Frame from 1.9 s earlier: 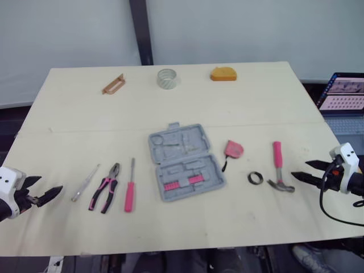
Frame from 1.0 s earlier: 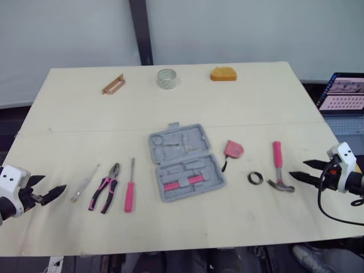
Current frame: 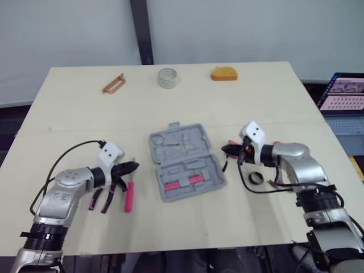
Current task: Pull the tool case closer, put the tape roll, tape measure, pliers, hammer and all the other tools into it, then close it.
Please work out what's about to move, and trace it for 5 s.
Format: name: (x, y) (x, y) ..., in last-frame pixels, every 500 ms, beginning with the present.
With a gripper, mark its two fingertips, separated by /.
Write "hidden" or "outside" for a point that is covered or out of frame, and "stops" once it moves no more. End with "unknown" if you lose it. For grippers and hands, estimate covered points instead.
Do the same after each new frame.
grey tool case: (185, 162) (185, 162) (184, 162) (185, 166) (184, 179) (182, 199) (181, 211) (180, 217) stops
left gripper: (139, 164)/(139, 165) (154, 165)/(154, 167) (158, 163)/(157, 165) (159, 165)/(158, 166) (157, 177)/(155, 178) (154, 196)/(153, 197) (152, 206)/(151, 208) (151, 211)/(150, 212) (151, 213)/(150, 214) (151, 214)/(150, 215) (145, 216)/(144, 217)
right gripper: (221, 148)/(222, 149) (212, 149)/(213, 150) (210, 151)/(211, 153) (209, 158)/(210, 159) (209, 173)/(210, 175) (210, 192)/(210, 193) (210, 203)/(210, 205) (210, 212)/(210, 213) (210, 213)/(211, 214) (210, 213)/(211, 214) (218, 208)/(218, 209)

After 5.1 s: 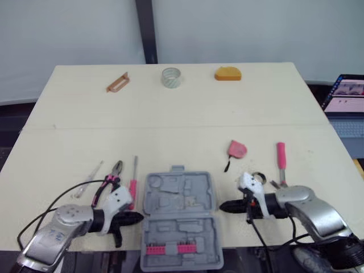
left gripper: (144, 216)/(143, 218) (62, 192)/(81, 200) (23, 198)/(47, 200) (44, 184)/(67, 189) (65, 171)/(86, 179) (118, 165)/(132, 181) (172, 159)/(178, 184) (196, 158)/(199, 187) (199, 160)/(201, 190) (199, 161)/(201, 190) (191, 161)/(194, 190)
right gripper: (220, 206)/(220, 208) (291, 173)/(279, 183) (321, 176)/(304, 181) (306, 166)/(292, 175) (291, 157)/(280, 169) (278, 166)/(269, 176) (264, 175)/(258, 183) (261, 179)/(256, 186) (260, 180)/(254, 186) (259, 181)/(252, 187) (249, 177)/(244, 183)

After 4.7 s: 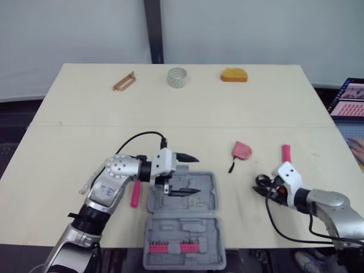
black tape roll: (263, 181) (247, 174) (231, 168) (179, 172) (153, 180) stops
pink tape measure: (242, 151) (240, 151) (237, 150) (235, 150) (233, 149) stops
left gripper: (199, 161)/(201, 191) (186, 162)/(190, 190) (173, 162)/(179, 189) (131, 171)/(144, 194) (110, 178)/(127, 199) (110, 178)/(127, 200) (111, 178)/(128, 199) stops
right gripper: (259, 180)/(252, 187) (243, 175)/(238, 180) (227, 169)/(225, 172) (176, 175)/(175, 178) (149, 183)/(149, 186) (147, 184)/(146, 187) (148, 184)/(147, 187) (148, 184)/(147, 188) (148, 180)/(144, 191) (147, 175)/(140, 195) (146, 176)/(141, 190)

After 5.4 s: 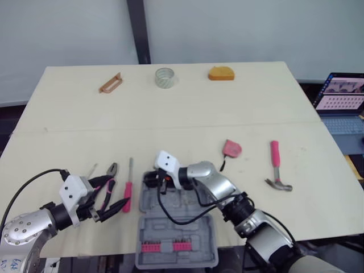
left gripper: (114, 176)/(130, 198) (114, 176)/(130, 198) (113, 176)/(129, 198) (93, 181)/(112, 200) (62, 189)/(83, 203) (30, 197)/(55, 206) (33, 195)/(58, 204) (51, 186)/(73, 198) (95, 168)/(110, 186) (147, 161)/(157, 184) (181, 159)/(186, 185)
right gripper: (144, 180)/(144, 182) (145, 180)/(145, 182) (144, 180)/(144, 183) (178, 180)/(175, 185) (234, 181)/(227, 188) (290, 181)/(278, 192) (303, 183)/(289, 194) (300, 183)/(286, 195) (274, 175)/(260, 186) (242, 167)/(226, 177) (232, 165)/(216, 171)

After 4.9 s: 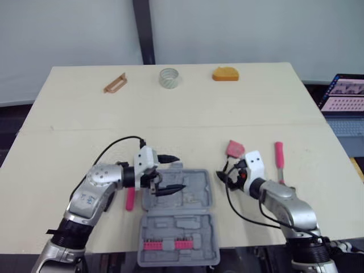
pink tape measure: (235, 150) (235, 150) (234, 150) (235, 150) (235, 150) (236, 150) (235, 177) (237, 203) (237, 208) stops
left gripper: (180, 159)/(186, 185) (182, 159)/(188, 185) (183, 159)/(189, 185) (184, 158)/(190, 185) (184, 158)/(190, 184) (185, 158)/(191, 184) (182, 179)/(183, 207) (180, 191)/(179, 221) (181, 192)/(179, 223) (183, 190)/(180, 221) (186, 187)/(183, 220)
right gripper: (233, 165)/(216, 172) (230, 161)/(218, 167) (226, 157)/(219, 162) (227, 157)/(221, 161) (228, 158)/(224, 160) (229, 158)/(226, 160) (238, 190)/(235, 192) (237, 217)/(234, 219) (235, 223)/(230, 226) (238, 219)/(231, 230) (242, 198)/(242, 227)

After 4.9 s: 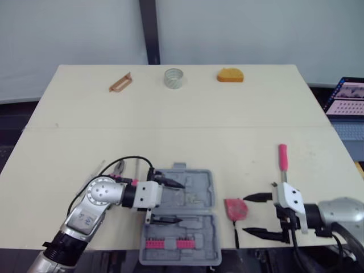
pink tape measure: (237, 209) (237, 209) (237, 209) (237, 208) (228, 194) (211, 176) (203, 180) (198, 181) (197, 180) stops
left gripper: (185, 187)/(183, 220) (186, 187)/(184, 221) (187, 187)/(185, 220) (186, 186)/(185, 219) (181, 180)/(182, 211) (173, 172)/(177, 200) (173, 171)/(177, 199) stops
right gripper: (243, 198)/(242, 229) (237, 195)/(241, 223) (233, 196)/(240, 223) (233, 197)/(238, 222) (226, 184)/(228, 206) (210, 168)/(212, 187) (202, 171)/(205, 189) (197, 172)/(200, 190) (195, 169)/(198, 190) (192, 163)/(195, 187) (191, 163)/(191, 181)

